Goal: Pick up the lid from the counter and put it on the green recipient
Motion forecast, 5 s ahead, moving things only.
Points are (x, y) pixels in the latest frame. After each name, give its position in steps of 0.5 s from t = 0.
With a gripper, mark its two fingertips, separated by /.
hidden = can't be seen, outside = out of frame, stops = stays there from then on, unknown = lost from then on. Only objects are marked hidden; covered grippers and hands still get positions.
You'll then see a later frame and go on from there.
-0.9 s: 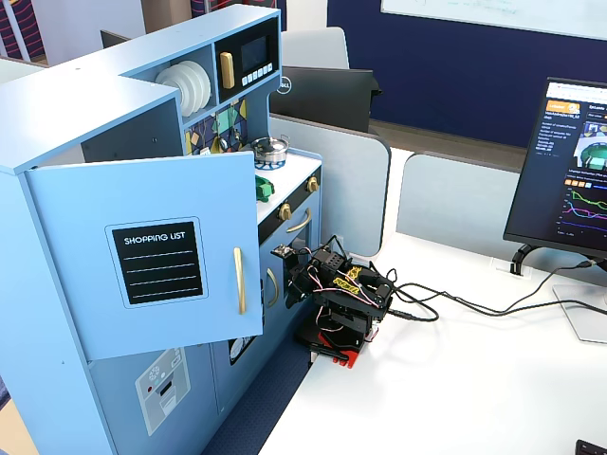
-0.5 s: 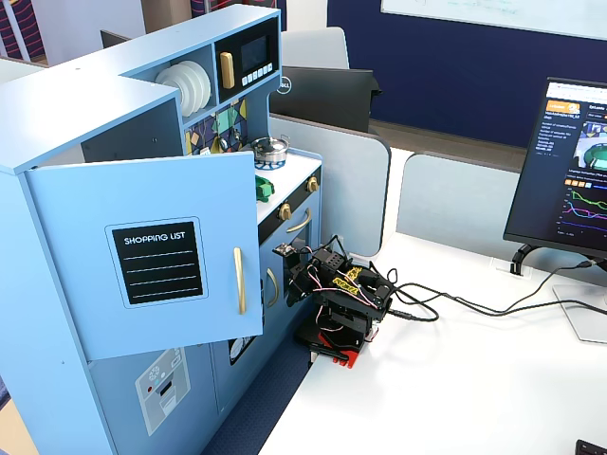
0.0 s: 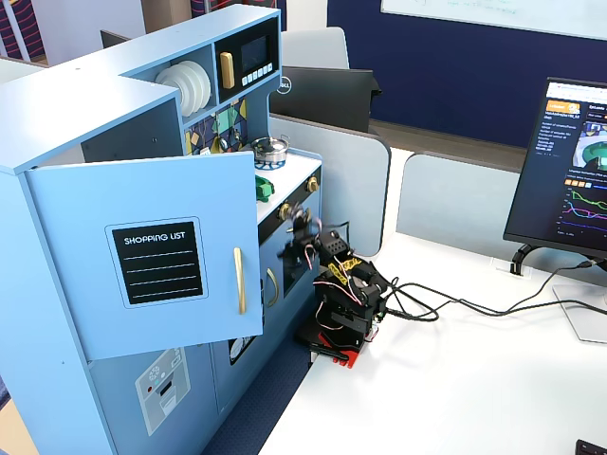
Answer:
green toy pot: (255, 187) (255, 187) (255, 187) (255, 187) (255, 187) (254, 186) (244, 181) (227, 173) (211, 164) hidden hidden
black robot gripper: (283, 272)/(278, 254) (267, 201)/(271, 199) (261, 199)/(267, 195) (254, 198)/(263, 191) (247, 197)/(258, 188) (243, 195)/(249, 189) (238, 189)/(242, 185) (232, 179)/(236, 176) (226, 170)/(229, 167) (222, 175)/(225, 172) (220, 187)/(223, 184)

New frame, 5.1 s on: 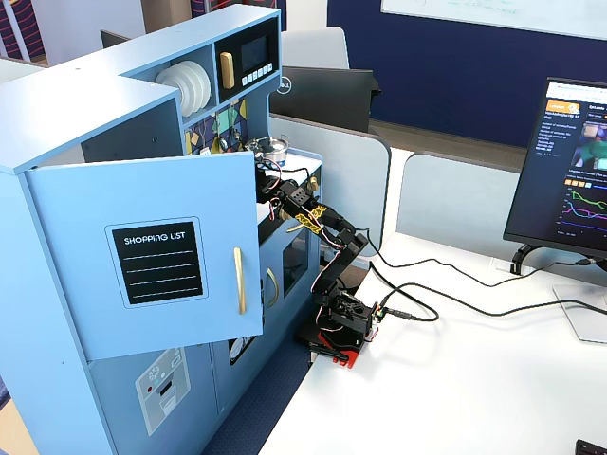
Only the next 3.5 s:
black robot gripper: (220, 189)/(223, 186) (218, 193)/(228, 184) (221, 191)/(230, 182) (233, 197)/(241, 189) (255, 239)/(260, 232) (278, 288)/(281, 284) (287, 307)/(289, 304) (287, 308)/(289, 305)

